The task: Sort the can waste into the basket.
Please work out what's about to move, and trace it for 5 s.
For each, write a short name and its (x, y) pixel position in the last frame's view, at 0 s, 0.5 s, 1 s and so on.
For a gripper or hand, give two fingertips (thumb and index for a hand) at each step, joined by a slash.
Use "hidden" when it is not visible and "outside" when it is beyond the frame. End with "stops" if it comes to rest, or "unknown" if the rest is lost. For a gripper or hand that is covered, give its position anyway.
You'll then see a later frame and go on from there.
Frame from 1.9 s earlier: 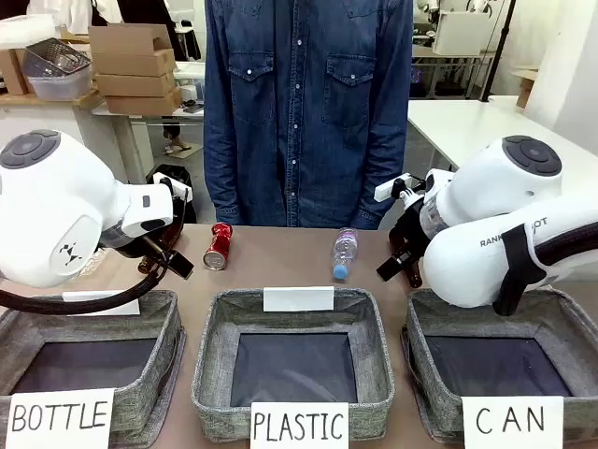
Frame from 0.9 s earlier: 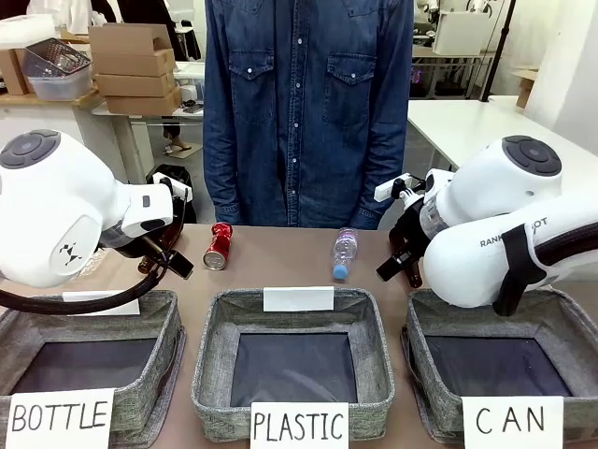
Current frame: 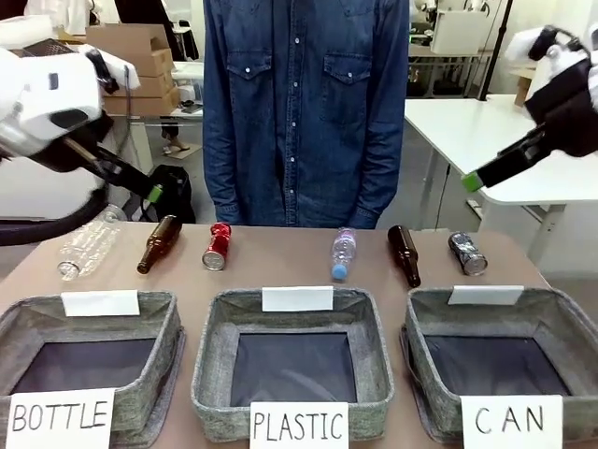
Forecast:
large clear plastic bottle: (92, 242) (92, 242) (92, 242) (92, 242) (92, 242) (92, 242) (140, 219) (261, 160) (295, 109) (292, 123) (289, 284)
hand on the left: outside outside outside outside outside outside (151, 213)/(131, 223) (239, 140)/(278, 190) (270, 102)/(321, 125) (266, 110)/(317, 141) (292, 269)/(279, 293)
robot's left gripper: (155, 195)/(116, 171) (165, 207)/(148, 200) outside/(23, 188) outside/(17, 198) outside/(9, 195) stops
robot's right gripper: (502, 162)/(468, 183) (487, 206)/(460, 201) (576, 209)/(585, 157) (583, 202)/(596, 145) (564, 215)/(548, 177) (573, 205)/(535, 190) (553, 198)/(514, 187) (510, 218)/(473, 216) (480, 242)/(446, 240) (476, 252)/(442, 249) (465, 257)/(454, 256)

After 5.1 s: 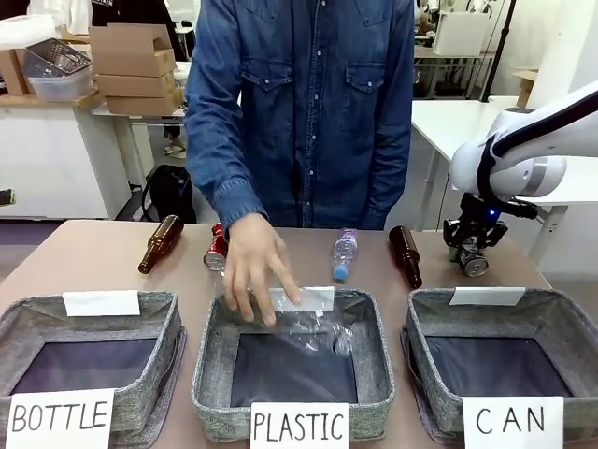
large clear plastic bottle: (288, 316) (290, 325) (291, 333) (293, 342) (295, 351) (297, 359) stops
brown glass bottle: (405, 254) (405, 254) (405, 254) (405, 254) (405, 254) (405, 254) (405, 254) (405, 254) (405, 254) (375, 199) (327, 110)
crushed black and silver can: (468, 254) (470, 248) (472, 241) (475, 234) (477, 228) (479, 221) (511, 252) (544, 289) (532, 335) (513, 356) (509, 360)
hand on the right: outside outside outside outside outside outside (352, 231)/(361, 239) (371, 210)/(372, 220) (388, 247)/(411, 256) (364, 187)/(386, 212) (339, 105)/(314, 118)
robot's right gripper: (463, 258)/(458, 258) (470, 259)/(455, 258) (479, 237)/(465, 236) (481, 234)/(467, 233) (483, 233)/(470, 232) (477, 228)/(466, 229) (490, 245)/(488, 253) (535, 297)/(534, 307) (537, 291)/(535, 313) (542, 287)/(539, 311) (532, 269)/(520, 264)

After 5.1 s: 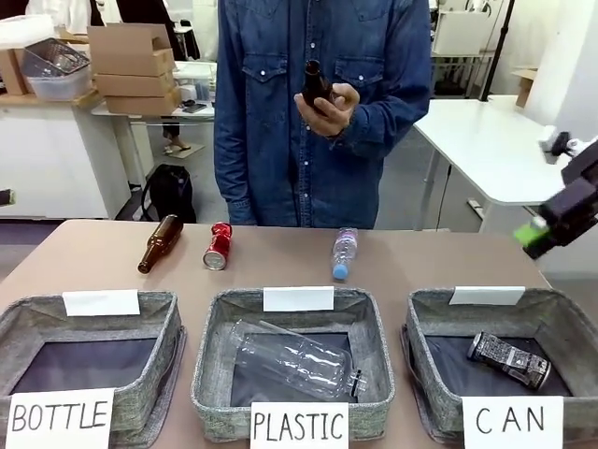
brown glass bottle: (317, 91) (320, 81) (315, 82) (272, 62) (138, 204) (84, 364) (74, 364) (71, 363) stops
hand on the left: outside (299, 164)/(294, 176) (323, 70)/(320, 100) (289, 55)/(275, 71) (160, 204)/(127, 232) (109, 343)/(70, 372) (155, 282)/(122, 302) (268, 196)/(261, 205) outside outside (243, 200)/(233, 206)
hand on the right: (334, 87)/(297, 96) (336, 84)/(300, 91) (332, 85)/(301, 101) (329, 198)/(335, 208) (363, 229)/(370, 236) (354, 226)/(361, 232) (351, 229)/(358, 235) outside outside outside outside
robot's left gripper: outside/(10, 194) outside/(10, 194) outside/(10, 194) outside/(10, 194) outside outside outside outside/(22, 203) outside/(19, 202) (70, 163)/(80, 199) (184, 199)/(150, 213)
robot's right gripper: (529, 258)/(518, 244) (506, 215)/(503, 175) (514, 224)/(510, 188) stops

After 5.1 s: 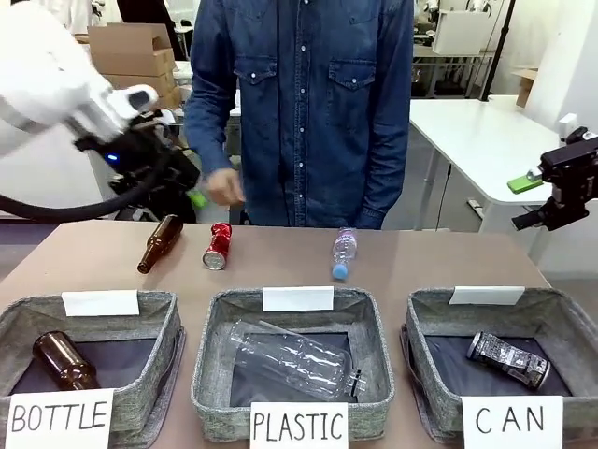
brown glass bottle: (162, 242) (163, 243) (208, 190) (257, 119) (252, 121) (164, 262) (110, 352) stops
hand on the left: (243, 200)/(233, 206) (181, 229)/(156, 234) (212, 179)/(210, 201) (246, 115)/(275, 120) (234, 119)/(276, 119) (165, 245)/(172, 266) (132, 326)/(112, 351) (192, 274)/(178, 294) (268, 202)/(263, 216) outside outside
robot's left gripper: (200, 205)/(164, 218) (237, 199)/(210, 218) outside outside/(12, 207) (74, 143)/(80, 189) outside outside outside (77, 158)/(64, 198) (194, 194)/(163, 211) (230, 224)/(195, 232)

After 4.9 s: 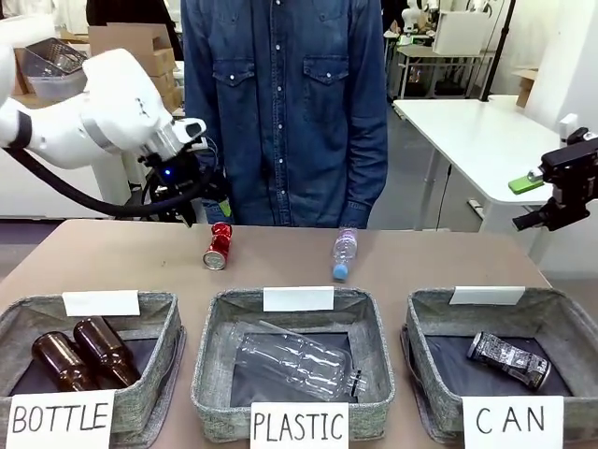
crushed red can: (218, 246) (218, 246) (218, 246) (220, 247) (218, 245) (189, 224) (89, 205) (66, 195) (56, 189) (46, 184) (152, 172)
small water bottle with blue cap: (345, 253) (345, 253) (345, 253) (345, 253) (324, 210) (316, 87) (306, 112) (278, 260) (276, 316) (275, 372) (274, 394)
hand on the right: outside outside (322, 193)/(326, 201) (331, 246)/(342, 249) (323, 187)/(333, 222) (332, 85)/(295, 91) (323, 108)/(291, 116) (286, 238)/(288, 267) (305, 222)/(305, 244) (325, 206)/(321, 221) (345, 211)/(351, 219)
robot's left gripper: (228, 217)/(193, 226) (238, 239)/(203, 246) (233, 253)/(200, 255) (225, 262)/(220, 262) (230, 261)/(213, 261) (204, 244)/(187, 242) (74, 234)/(63, 231) (60, 228)/(65, 224) outside/(6, 223) outside (133, 203)/(150, 206)

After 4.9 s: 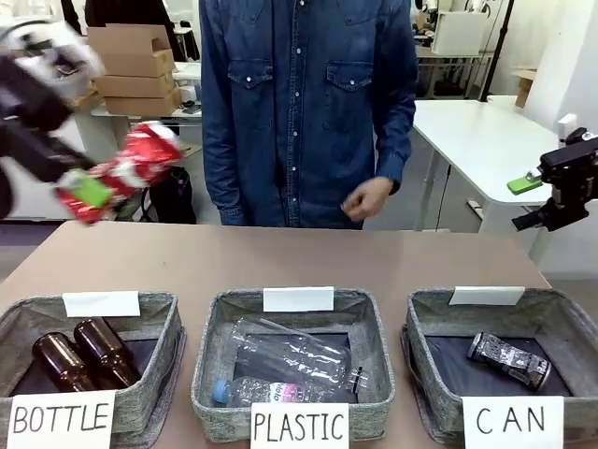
crushed red can: (119, 172) (283, 170) (433, 233) (444, 220) (479, 246) (488, 301) (498, 357) (502, 380) stops
hand on the right: (343, 207)/(349, 214) (354, 230)/(361, 238) outside outside (356, 233)/(363, 240) (357, 232)/(364, 240) (358, 232)/(365, 240) (356, 232)/(363, 240) (351, 233)/(358, 240) stops
robot's left gripper: (97, 209)/(117, 211) (277, 208)/(277, 207) (429, 272)/(417, 261) (419, 251)/(408, 241) (488, 273)/(473, 259) (511, 280)/(482, 255) (517, 286)/(487, 258) (514, 277)/(481, 250) (403, 238)/(373, 231) (234, 257)/(226, 285) (151, 172)/(160, 222)
robot's right gripper: (515, 226)/(511, 189) (573, 222)/(566, 184) outside outside outside outside outside outside outside (514, 207)/(509, 159) (509, 214)/(498, 157)

